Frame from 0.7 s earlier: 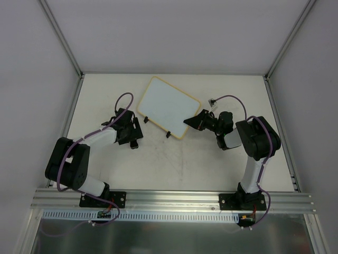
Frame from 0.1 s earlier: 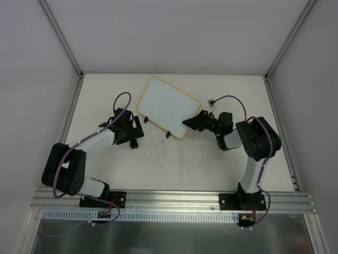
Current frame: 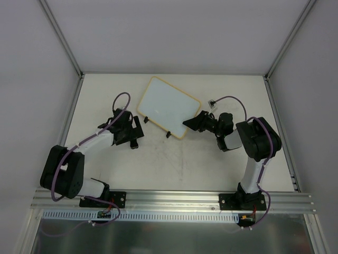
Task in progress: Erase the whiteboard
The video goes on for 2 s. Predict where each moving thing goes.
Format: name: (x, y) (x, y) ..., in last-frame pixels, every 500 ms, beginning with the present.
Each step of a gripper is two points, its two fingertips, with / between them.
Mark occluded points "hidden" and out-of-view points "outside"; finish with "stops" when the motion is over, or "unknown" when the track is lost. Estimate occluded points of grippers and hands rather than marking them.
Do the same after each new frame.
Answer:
left gripper: (136, 116)/(143, 135) (129, 115)/(139, 132) (122, 119)/(134, 134) (118, 129)/(130, 141) (119, 132)/(131, 144)
right gripper: (183, 122)/(186, 125) (190, 124)/(198, 132) (201, 126)/(211, 140) (209, 133)/(215, 147) (209, 137)/(215, 149)

